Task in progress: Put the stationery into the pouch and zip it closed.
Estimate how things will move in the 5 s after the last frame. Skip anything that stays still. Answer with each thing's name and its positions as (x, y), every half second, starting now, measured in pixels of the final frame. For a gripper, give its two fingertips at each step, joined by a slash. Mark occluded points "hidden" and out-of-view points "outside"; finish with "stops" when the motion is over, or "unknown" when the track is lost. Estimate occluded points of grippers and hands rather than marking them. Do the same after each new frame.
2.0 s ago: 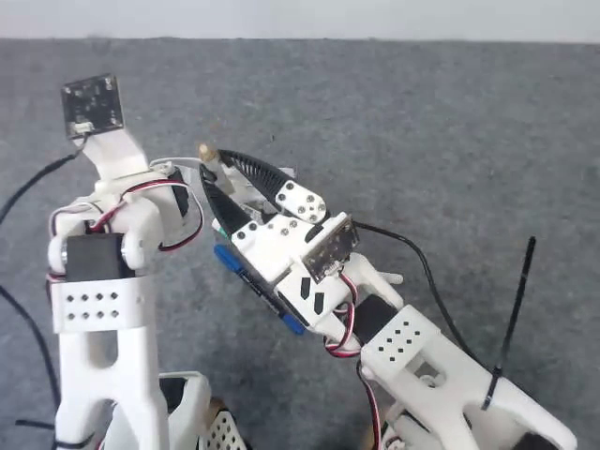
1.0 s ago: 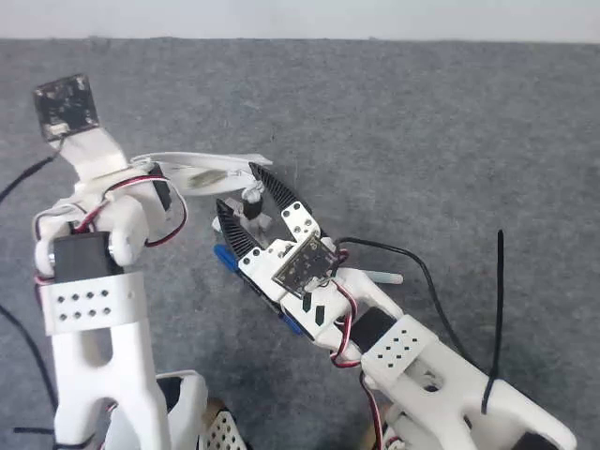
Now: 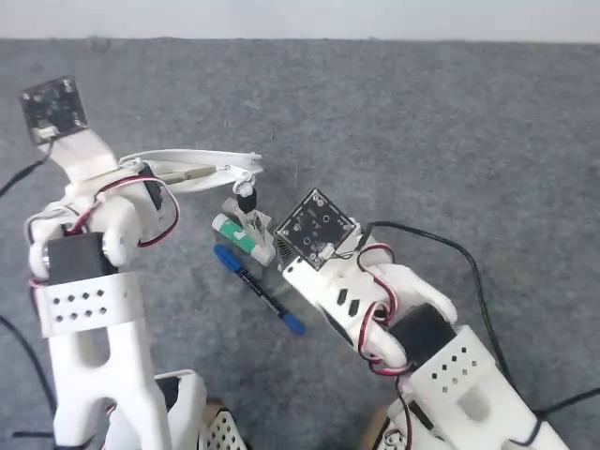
white mesh zipper pouch: (191, 174) (177, 172) (168, 172) (168, 172) (172, 172) (184, 172) (198, 173) (220, 175) stops
beige pen: (178, 176) (163, 177) (154, 177) (154, 177) (158, 176) (168, 175) (179, 173) (194, 173) stops
pastel pen with light blue cap: hidden hidden hidden (339, 273) (335, 270) (323, 264) (312, 255) (305, 232) (288, 201) (268, 167) (248, 149)
left gripper: (135, 192)/(141, 187) (122, 192)/(127, 187) (114, 192)/(120, 187) (113, 192)/(119, 187) (118, 192)/(123, 187) (128, 192)/(134, 187) (141, 192)/(147, 187) (163, 192)/(168, 187) stops
right gripper: (274, 236)/(305, 210) (278, 257)/(305, 231) (282, 273)/(305, 248) (286, 278)/(301, 259) (288, 265)/(297, 253) (285, 239)/(297, 228) (283, 214)/(297, 205) (284, 191)/(302, 185) (274, 164)/(296, 158) (262, 136)/(287, 129) (243, 120)/(268, 112)

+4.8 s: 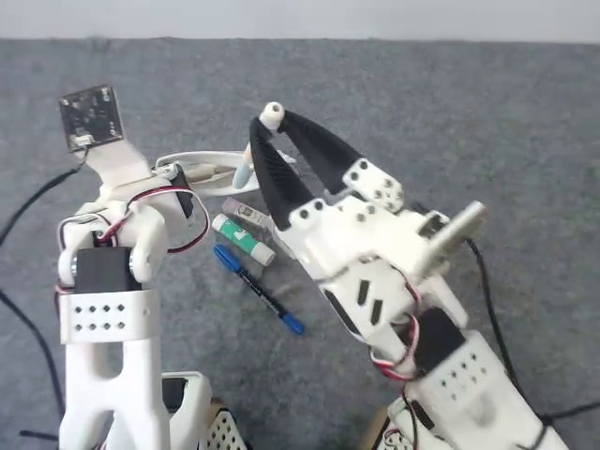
white mesh zipper pouch: (224, 175) (224, 175) (225, 175) (222, 176) (187, 176) (146, 172) (135, 172) (117, 174) stops
beige pen: (197, 173) (197, 173) (196, 174) (194, 175) (164, 179) (133, 182) (123, 183) (106, 187) stops
pastel pen with light blue cap: (256, 147) (239, 156) (226, 181) (214, 182) (186, 182) (150, 179) (138, 180) (119, 183) stops
blue marker: (259, 289) (259, 289) (259, 289) (259, 289) (259, 289) (259, 289) (259, 289) (259, 289) (282, 281) (305, 273) (324, 266)
green and white glue stick: (244, 239) (244, 239) (244, 239) (244, 239) (244, 239) (244, 239) hidden hidden hidden hidden (266, 225)
left gripper: (167, 192)/(172, 187) (167, 192)/(172, 187) (167, 192)/(172, 187) (165, 193)/(171, 188) (129, 196)/(135, 190) (94, 200)/(99, 194) (84, 201)/(90, 195) (69, 205)/(75, 200) stops
right gripper: (255, 119)/(282, 112) (228, 130)/(248, 121) (217, 169)/(236, 151) (223, 182)/(262, 141) (248, 200)/(290, 157) (255, 229)/(291, 187) (246, 267)/(281, 230) (243, 284)/(274, 251) (264, 274)/(291, 246) (285, 265)/(308, 241) (302, 256)/(321, 237)

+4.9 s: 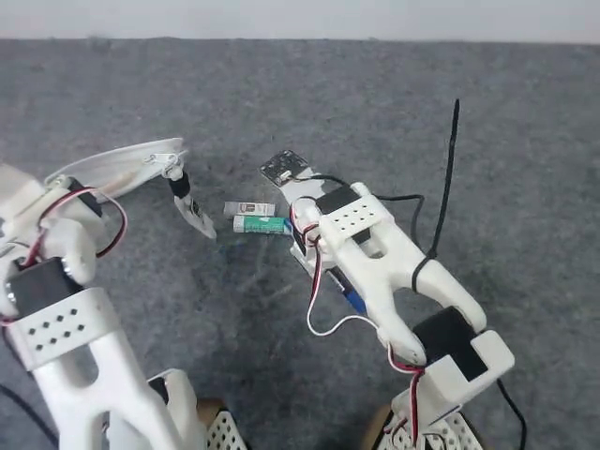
white mesh zipper pouch: (117, 174) (117, 174) (117, 174) (117, 174) (128, 172) (147, 169) (146, 169) (137, 170) (132, 172) stops
beige pen: (106, 187) (106, 187) (106, 187) (106, 187) (115, 183) (129, 177) (128, 177) (122, 179) stops
pastel pen with light blue cap: (119, 183) (119, 183) (119, 183) (119, 183) (127, 180) (141, 175) (140, 176) (133, 178) stops
blue marker: (323, 266) (325, 266) (325, 265) (322, 262) hidden hidden (267, 340) (260, 345) (268, 346) (281, 347) (294, 348)
left gripper: (69, 205)/(75, 200) (69, 205)/(75, 200) (69, 205)/(75, 200) (69, 205)/(75, 200) (80, 202)/(85, 197) (97, 198)/(102, 192) (95, 198)/(101, 193) (87, 201)/(93, 195) (82, 202)/(88, 197) stops
right gripper: (302, 257)/(322, 237) (302, 250)/(318, 237) (302, 247)/(316, 237) (299, 240)/(313, 229) (290, 231)/(303, 222) (278, 225)/(290, 217) (269, 229)/(281, 221) (263, 262)/(286, 251) (262, 280)/(290, 269) (266, 286)/(294, 276) (271, 293)/(297, 283)

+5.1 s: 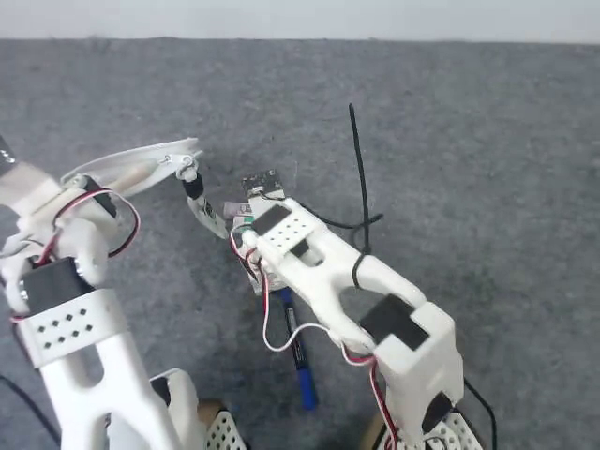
white mesh zipper pouch: (132, 172) (132, 172) (132, 172) (146, 169) (152, 168) stops
beige pen: (118, 181) (118, 181) (118, 181) (129, 176) (134, 175) stops
pastel pen with light blue cap: (129, 179) (129, 179) (129, 179) (143, 175) (148, 175) stops
blue marker: (296, 348) (295, 343) (297, 339) (303, 335) (264, 301) (225, 267) (207, 231) (202, 193) (198, 156) (187, 148) (177, 150)
left gripper: (82, 202)/(88, 197) (82, 202)/(88, 197) (82, 202)/(88, 197) (97, 199)/(102, 193) (102, 198)/(108, 192) stops
right gripper: (272, 294)/(298, 284) (272, 284)/(289, 279) (271, 276)/(289, 270) (276, 261)/(295, 255) (242, 233)/(261, 226) (209, 205)/(227, 198) (195, 175)/(211, 167) (192, 144)/(207, 136) (190, 113)/(203, 104) (186, 112)/(198, 104) (181, 125)/(193, 116)

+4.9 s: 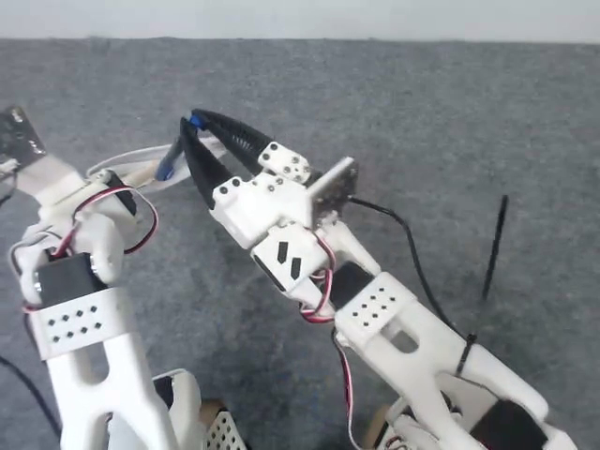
white mesh zipper pouch: (157, 168) (157, 168) (157, 168) (154, 168) (144, 170) (115, 177) stops
beige pen: (136, 174) (136, 174) (135, 174) (133, 175) (123, 177) (99, 184) stops
blue marker: (178, 148) (171, 157) (164, 165) (159, 170) (149, 173) (123, 181) stops
green and white glue stick: hidden hidden (266, 225) (266, 225) (266, 225) (266, 225) (266, 225) (266, 225) (289, 241) (301, 250) (304, 251)
small labelled eraser: hidden hidden (249, 210) (249, 210) (249, 210) (249, 210) (249, 210) (249, 210) (253, 201) (255, 196) (255, 196)
left gripper: (106, 197)/(112, 191) (106, 197)/(112, 191) (106, 197)/(112, 191) (104, 198)/(109, 192) (94, 201)/(99, 195) (67, 208)/(73, 203) stops
right gripper: (182, 118)/(193, 111) (176, 152)/(192, 137) (170, 187)/(191, 163) (184, 193)/(207, 171) (218, 183)/(243, 166) (267, 185)/(300, 170) (264, 221)/(298, 194) (262, 240)/(288, 210) (277, 247)/(296, 224) (285, 248)/(301, 231) (286, 246)/(303, 231)

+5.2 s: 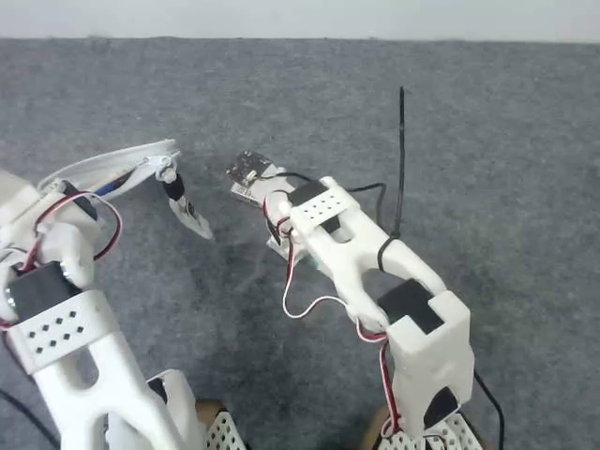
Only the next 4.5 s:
white mesh zipper pouch: (110, 176) (121, 173) (158, 167) (192, 167) (198, 168) (198, 168) (200, 169) (202, 173) (201, 174) (191, 172)
beige pen: (96, 185) (103, 181) (132, 173) (163, 170) (169, 170) (169, 170) (170, 171) (170, 173) (168, 173) (162, 172)
blue marker: (118, 182) (128, 176) (157, 168) (188, 167) (194, 167) (194, 167) (195, 169) (194, 174) (193, 175) (187, 172)
green and white glue stick: (305, 251) (298, 245) hidden (282, 188) (282, 174) (256, 172) (206, 164) (202, 174) stops
left gripper: (64, 208)/(69, 202) (74, 205)/(80, 199) (109, 199)/(115, 194) (138, 195)/(144, 189) (143, 194)/(149, 188) (143, 194)/(149, 188) (144, 194)/(150, 188) (145, 193)/(151, 188) (143, 194)/(149, 188) (136, 195)/(142, 189)
right gripper: (286, 246)/(304, 232) (280, 236)/(300, 225) (276, 217)/(298, 204) (267, 187)/(290, 176) (260, 169)/(287, 154) (233, 170)/(266, 150) (184, 159)/(213, 141) (181, 172)/(205, 154) (186, 179)/(208, 158) (206, 196)/(234, 166)

